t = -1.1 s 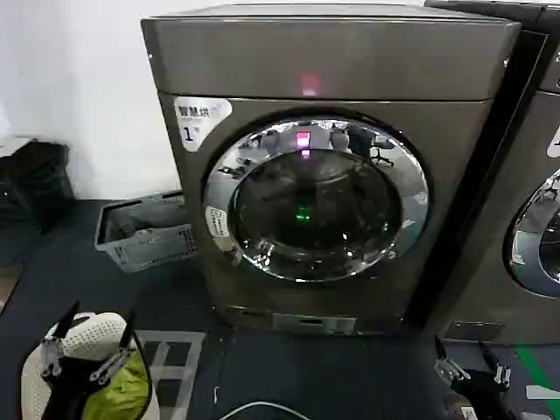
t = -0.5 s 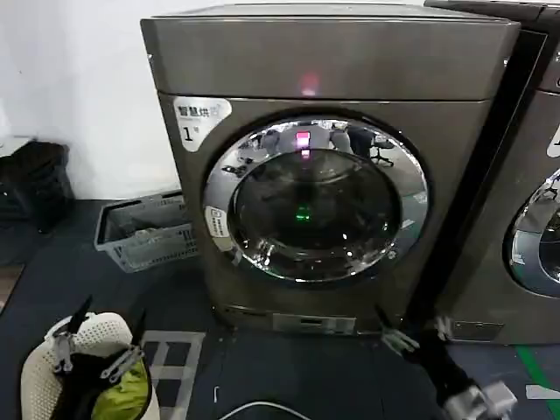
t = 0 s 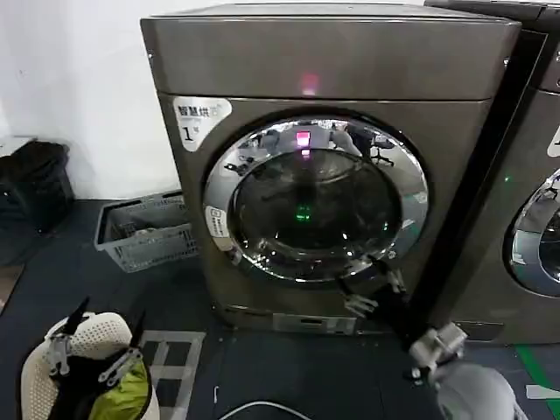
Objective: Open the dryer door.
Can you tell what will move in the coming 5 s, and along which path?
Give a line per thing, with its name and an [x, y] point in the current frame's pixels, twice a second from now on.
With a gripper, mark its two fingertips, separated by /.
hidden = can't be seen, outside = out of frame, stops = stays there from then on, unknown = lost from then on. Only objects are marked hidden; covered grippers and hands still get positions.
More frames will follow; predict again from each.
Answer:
round chrome-rimmed dryer door: [316, 200] [316, 200] [316, 200] [316, 200] [316, 200] [316, 200] [312, 214] [336, 249] [359, 284] [402, 293] [450, 296]
left gripper: [88, 297]/[144, 311] [89, 298]/[146, 311] [90, 298]/[147, 312] [91, 299]/[149, 312] [92, 297]/[149, 312] [91, 297]/[147, 312] [83, 295]/[138, 313] [128, 283]/[172, 313] [173, 272]/[206, 313] [261, 276]/[286, 323] [359, 285]/[377, 335]
right gripper: [338, 278]/[370, 256] [305, 264]/[337, 240] [272, 250]/[304, 224] [239, 236]/[270, 208] [219, 229]/[246, 204] [200, 240]/[231, 204] [215, 284]/[230, 242] [296, 341]/[302, 281] [378, 397]/[373, 320] outside outside

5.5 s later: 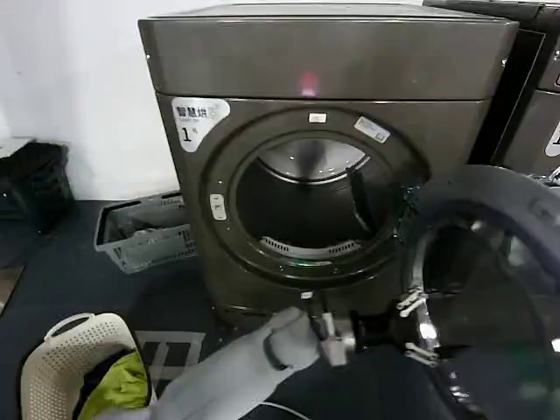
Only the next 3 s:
round chrome-rimmed dryer door: [497, 299] [508, 290] [511, 280] [513, 275] stops
left gripper: [458, 293]/[468, 347] [483, 271]/[506, 326] [486, 259]/[512, 313] [418, 292]/[422, 343] [277, 332]/[265, 363] [173, 330]/[158, 341] [139, 325]/[123, 334]

